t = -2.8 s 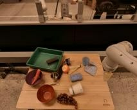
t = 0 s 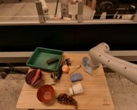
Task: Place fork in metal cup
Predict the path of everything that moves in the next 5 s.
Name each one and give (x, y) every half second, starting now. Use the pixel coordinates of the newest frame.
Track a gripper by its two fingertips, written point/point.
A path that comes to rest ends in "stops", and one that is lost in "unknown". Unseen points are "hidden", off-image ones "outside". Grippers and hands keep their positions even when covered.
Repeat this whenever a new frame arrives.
robot's right gripper: (94, 75)/(88, 62) (93, 74)/(86, 61) (91, 73)/(85, 60) (87, 73)/(79, 62) (75, 73)/(67, 62) (66, 73)/(56, 63) (62, 78)/(49, 69) (60, 82)/(48, 74) (58, 82)/(46, 75) (58, 84)/(46, 76) (58, 85)/(47, 77)

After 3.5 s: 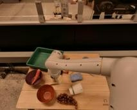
red bowl: (46, 94) (46, 94) (46, 94) (46, 94) (46, 94) (46, 94) (46, 94) (46, 94) (46, 94) (45, 94) (43, 96)
robot's right gripper: (60, 82)/(48, 74) (58, 82)/(46, 75) (58, 84)/(46, 76) (58, 85)/(47, 77) (57, 86)/(47, 77) (57, 88)/(46, 80) (57, 88)/(47, 80) (58, 88)/(48, 79) (57, 89)/(46, 80) (55, 89)/(44, 81) (55, 90)/(44, 82)

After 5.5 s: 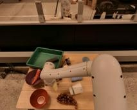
metal fork: (52, 85) (52, 85) (51, 85) (53, 84) (53, 83) (54, 81) (56, 80) (57, 76) (56, 74) (54, 75) (53, 76)
robot's right gripper: (56, 89)/(45, 81) (54, 86)/(48, 82) (52, 83)/(51, 83) (53, 82)/(52, 82) (55, 80)/(55, 79) (57, 77)/(56, 77) (58, 76)/(58, 76) (60, 73)/(60, 72) (58, 71)/(58, 70) (58, 73)/(54, 68) (59, 77)/(51, 66)

